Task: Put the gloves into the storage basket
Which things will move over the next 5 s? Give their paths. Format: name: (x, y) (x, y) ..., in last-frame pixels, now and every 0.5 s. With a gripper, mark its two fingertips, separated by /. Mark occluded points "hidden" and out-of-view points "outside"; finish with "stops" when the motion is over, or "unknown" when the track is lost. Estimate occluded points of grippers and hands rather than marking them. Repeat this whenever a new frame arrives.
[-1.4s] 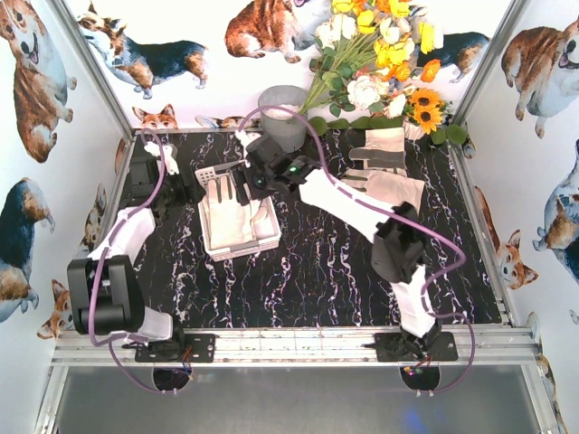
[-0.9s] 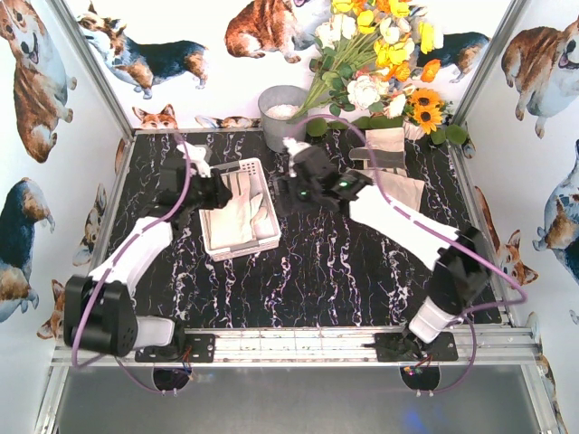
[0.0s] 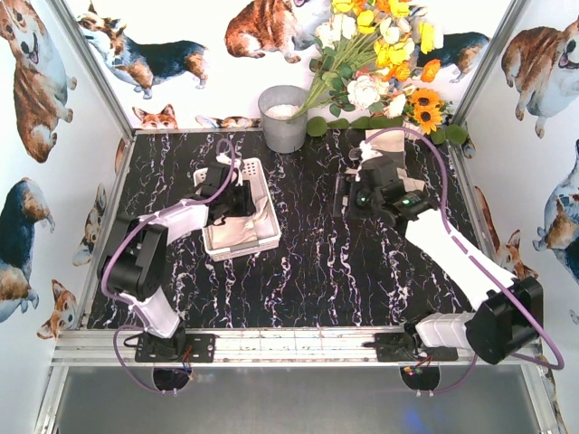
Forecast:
cream work glove with grey palm band: (381, 193) (381, 193) (381, 193) (381, 193) (379, 194) (373, 194) (367, 205) (356, 235) (330, 267) (319, 280) (318, 281)
robot's left gripper: (248, 209)/(256, 209) (207, 190)/(230, 188) (155, 219)/(184, 210) (143, 225)/(174, 214) (137, 229)/(167, 218) (137, 227)/(168, 216) (142, 221)/(173, 210) (146, 220)/(177, 211) (147, 221)/(179, 212) (169, 217)/(199, 214) (222, 233)/(247, 236)
robot's right gripper: (329, 208)/(350, 208) (381, 201)/(406, 209) (415, 204)/(437, 218) (401, 189)/(419, 200) (402, 185)/(403, 186) (391, 185)/(391, 185) (367, 207)/(368, 207) (353, 223)/(353, 223) (312, 280)/(312, 280) (295, 301)/(312, 285) (328, 255)/(351, 253)

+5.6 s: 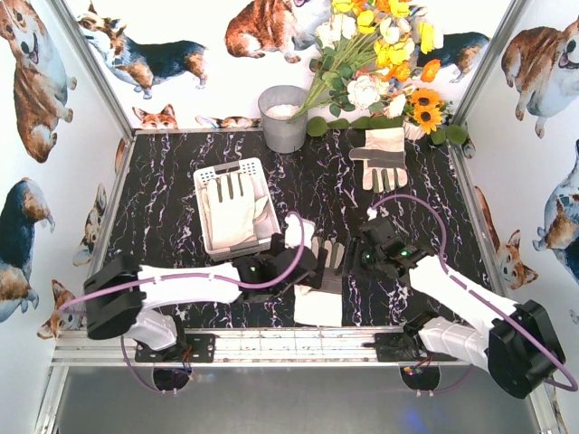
robot's left gripper: (294, 258)/(322, 267) (308, 268)/(334, 277) (304, 273)/(326, 279) (299, 275)/(316, 279) (283, 277)/(289, 278) (281, 285)/(281, 285) (278, 285)/(287, 285) (278, 252)/(308, 255) (187, 213)/(218, 206) (168, 217)/(201, 211) (170, 216)/(203, 212)
robot's right gripper: (337, 272)/(351, 275) (336, 282)/(344, 284) (333, 284)/(339, 286) (334, 286)/(334, 286) (334, 286)/(334, 286) (332, 285)/(332, 285) (336, 276)/(349, 279) (353, 224)/(371, 226) (361, 192)/(376, 194) (362, 182)/(375, 185) (368, 188)/(368, 188)

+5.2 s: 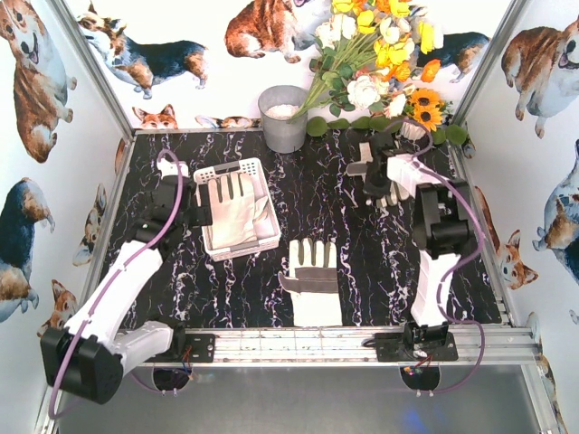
cream work glove with grey palm band: (381, 175) (372, 199) (361, 206) (353, 200) (350, 218) (359, 233) (361, 231) (372, 254) (374, 267) (384, 270) (394, 265)
robot's left gripper: (171, 215)/(204, 211) (210, 213)/(238, 218) (285, 222)/(311, 236) (324, 220)/(351, 234) (345, 225)/(346, 225) (363, 235)/(363, 235) (358, 230)/(358, 230) (370, 247)/(370, 247) (368, 257)/(368, 257) (356, 239)/(359, 240) (323, 230)/(345, 234)
robot's right gripper: (369, 198)/(369, 198) (367, 214)/(367, 214) (343, 208)/(343, 208) (340, 192)/(340, 192) (355, 208)/(355, 208) (375, 225)/(375, 225) (374, 218)/(374, 218) (378, 232)/(378, 232) (372, 246)/(372, 246) (374, 233)/(374, 233) (384, 226)/(392, 233)

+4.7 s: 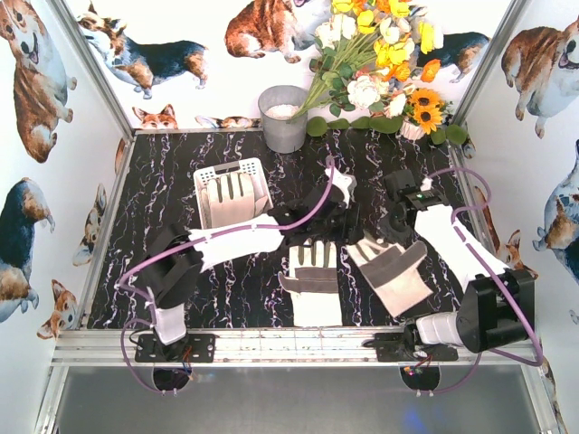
cream work glove with grey palm band: (389, 270) (397, 262) (397, 261) (397, 261) (394, 256) (391, 251) (389, 252) (385, 254) (383, 256) (377, 257) (372, 259)
robot's left gripper: (349, 230)/(363, 234) (309, 233)/(332, 237) (262, 232)/(290, 231) (256, 238)/(284, 236) (252, 240)/(281, 237) (247, 237)/(275, 233) (245, 240)/(274, 236) (245, 241)/(273, 237) (250, 254)/(276, 250) (254, 270)/(276, 267) (268, 278)/(284, 274)
robot's right gripper: (383, 238)/(383, 238) (381, 217)/(397, 228) (383, 243)/(399, 250) (374, 250)/(389, 255) (369, 244)/(380, 252) (375, 220)/(385, 229) (371, 254)/(383, 260) (352, 267)/(366, 271) (369, 253)/(385, 256) (368, 259)/(384, 262) (359, 265)/(375, 267)

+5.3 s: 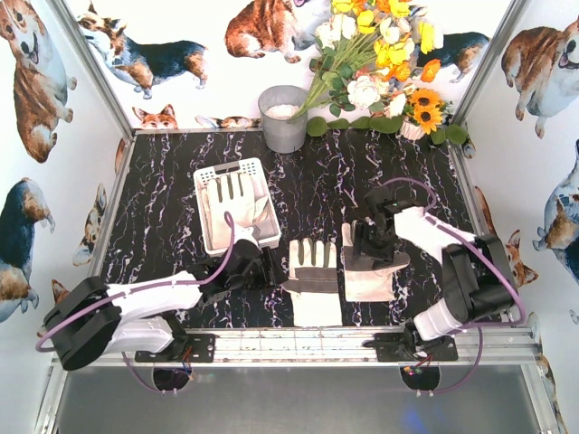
cream work glove with grey palm band: (314, 282) (310, 280) (304, 272) (311, 270) (311, 263) (332, 251) (351, 253) (362, 257) stops
robot's left gripper: (278, 280)/(287, 278) (287, 270)/(287, 270) (294, 257)/(294, 257) (305, 249)/(305, 249) (307, 247)/(307, 247) (295, 244)/(310, 236) (306, 247)/(325, 241) (329, 254)/(345, 250) (339, 259)/(347, 257) (347, 245)/(350, 244) (345, 243)/(350, 242)
robot's right gripper: (354, 264)/(371, 267) (332, 265)/(351, 265) (308, 276)/(326, 271) (295, 273)/(316, 265) (309, 262)/(310, 262) (331, 243)/(332, 243) (357, 252)/(358, 252) (376, 258)/(377, 258) (379, 263)/(380, 263) stops

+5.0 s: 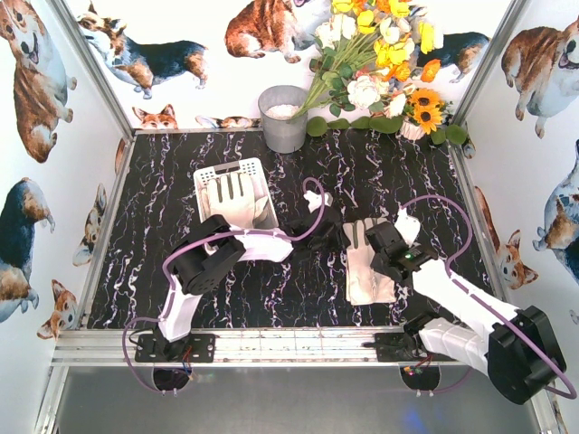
cream work glove with grey palm band: (365, 259) (367, 258) (370, 255) (369, 255) (368, 256) (367, 258) (368, 258) (368, 259) (368, 259) (362, 260) (339, 265)
cream work glove with grey palm band: (369, 260) (369, 260) (368, 260) (368, 259) (368, 259) (368, 259) (368, 260) (368, 260) (368, 260) (362, 262) (340, 266)
robot's left gripper: (344, 242)/(349, 242) (348, 240)/(348, 240) (353, 229)/(353, 229) (352, 228)/(352, 228) (349, 229)/(349, 229) (346, 234)/(346, 234) (345, 234)/(349, 234) (338, 228)/(349, 229) (354, 246)/(361, 247) (349, 253)/(356, 254) (328, 260)/(336, 260)
robot's right gripper: (381, 263)/(381, 263) (382, 262)/(382, 262) (385, 257)/(386, 257) (385, 259)/(386, 259) (382, 260)/(383, 260) (381, 261)/(382, 262) (380, 263)/(389, 266) (386, 247)/(405, 255) (388, 259)/(399, 265) (378, 271)/(389, 278) (353, 271)/(356, 273)

